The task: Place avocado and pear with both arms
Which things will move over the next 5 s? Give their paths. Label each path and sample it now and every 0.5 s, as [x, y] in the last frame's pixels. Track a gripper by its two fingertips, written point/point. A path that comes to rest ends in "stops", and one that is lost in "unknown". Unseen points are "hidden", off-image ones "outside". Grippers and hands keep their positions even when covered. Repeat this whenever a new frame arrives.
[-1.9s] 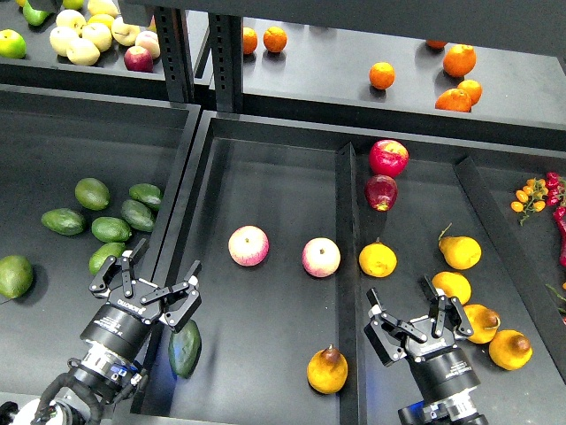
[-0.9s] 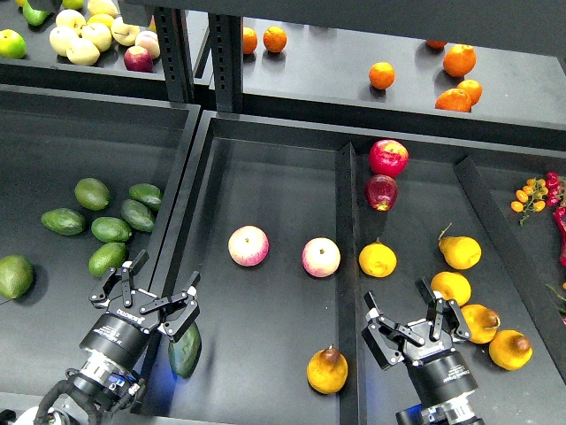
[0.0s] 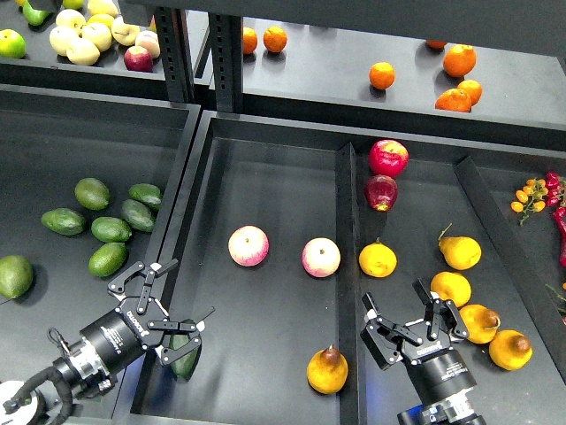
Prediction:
dark green avocado: [185, 349] [185, 349] [185, 349] [185, 349] [185, 349] [185, 349] [188, 350] [199, 355] [209, 360] [197, 289] [142, 245]
left gripper: [176, 261]/[213, 309] [175, 263]/[213, 309] [151, 312]/[211, 301] [169, 312]/[227, 317] [160, 319]/[221, 326] [150, 327]/[213, 336] [154, 336]/[211, 344] [172, 346]/[217, 351] [191, 356]/[222, 357] [180, 289]/[210, 285] [124, 246]/[155, 239]
right gripper: [366, 295]/[417, 282] [367, 292]/[418, 279] [382, 225]/[432, 213] [377, 212]/[426, 198] [376, 207]/[425, 192] [376, 205]/[426, 191] [375, 206]/[426, 191] [374, 207]/[424, 192] [372, 208]/[423, 193] [373, 205]/[424, 189] [375, 195]/[427, 179]

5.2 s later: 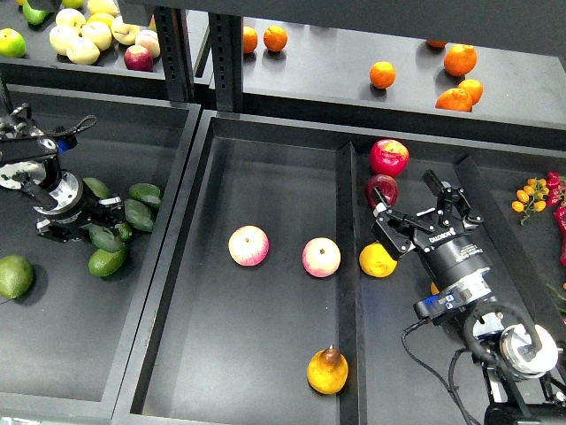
dark green avocado: [104, 237] [106, 251] [115, 250] [133, 253] stops
left gripper: [87, 238]/[118, 232] [88, 254]/[119, 246] [93, 251]/[127, 241] [106, 239]/[151, 218] [176, 203]/[203, 172] [258, 174]/[273, 228] [223, 178]/[255, 228] [169, 199]/[212, 241] [158, 215]/[203, 254] [156, 217]/[202, 257] [156, 220]/[202, 259]
right gripper: [375, 189]/[429, 173] [375, 188]/[429, 171] [374, 189]/[428, 173] [374, 193]/[427, 176] [374, 203]/[427, 183] [374, 243]/[424, 208] [388, 292]/[423, 243] [385, 341]/[392, 285] [362, 374]/[352, 320] [339, 375]/[329, 325] [332, 380]/[320, 334]

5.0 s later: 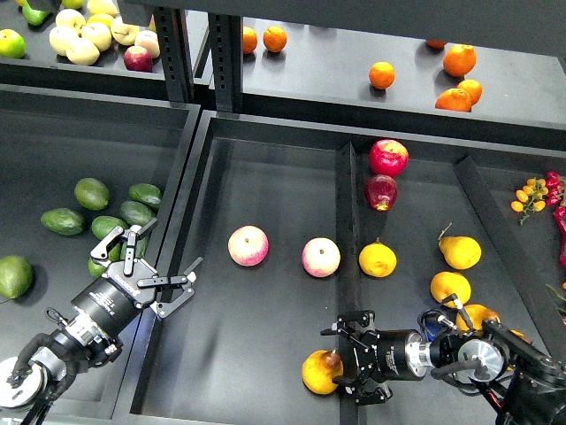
yellow pear with brown tip: [323, 372] [317, 368] [310, 357] [310, 349] [310, 349] [310, 349] [309, 349] [306, 350] [303, 338] [327, 306] [400, 325]
left gripper: [156, 220]/[202, 259] [155, 221]/[201, 260] [154, 224]/[200, 262] [154, 224]/[200, 262] [154, 224]/[200, 262] [153, 226]/[199, 264] [152, 227]/[198, 265] [151, 228]/[197, 267] [151, 229]/[197, 267] [153, 230]/[198, 268] [156, 232]/[201, 271]
right gripper: [333, 380]/[321, 333] [326, 379]/[315, 341] [314, 365]/[311, 342] [314, 344]/[314, 321] [325, 377]/[322, 324] [317, 375]/[315, 328] [313, 372]/[310, 332] [310, 367]/[308, 335] [308, 353]/[308, 325] [332, 322]/[334, 294] [407, 343]/[409, 314]

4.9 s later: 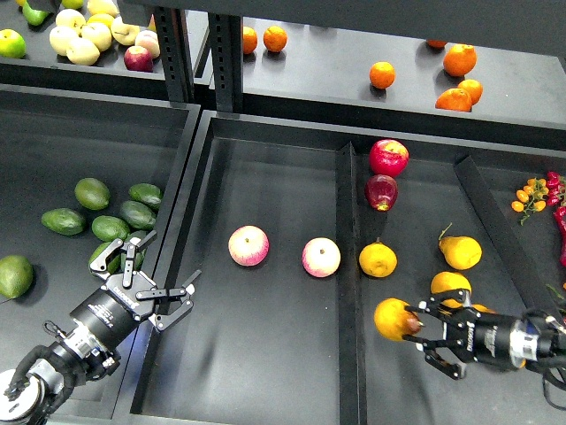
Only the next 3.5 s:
yellow pear with brown tip: [396, 320] [422, 359] [420, 367] [423, 364] [423, 364] [423, 364] hidden hidden
left gripper: [156, 232]/[201, 271] [157, 233]/[202, 271] [156, 232]/[201, 271] [156, 231]/[201, 270] [154, 230]/[200, 269] [152, 227]/[199, 265] [152, 224]/[199, 260] [151, 220]/[198, 256]
right gripper: [403, 337]/[406, 308] [428, 375]/[430, 346] [425, 383]/[426, 354] [435, 388]/[438, 348] [468, 374]/[475, 319] [377, 253]/[416, 215] [360, 264]/[404, 235] [347, 280]/[395, 261]

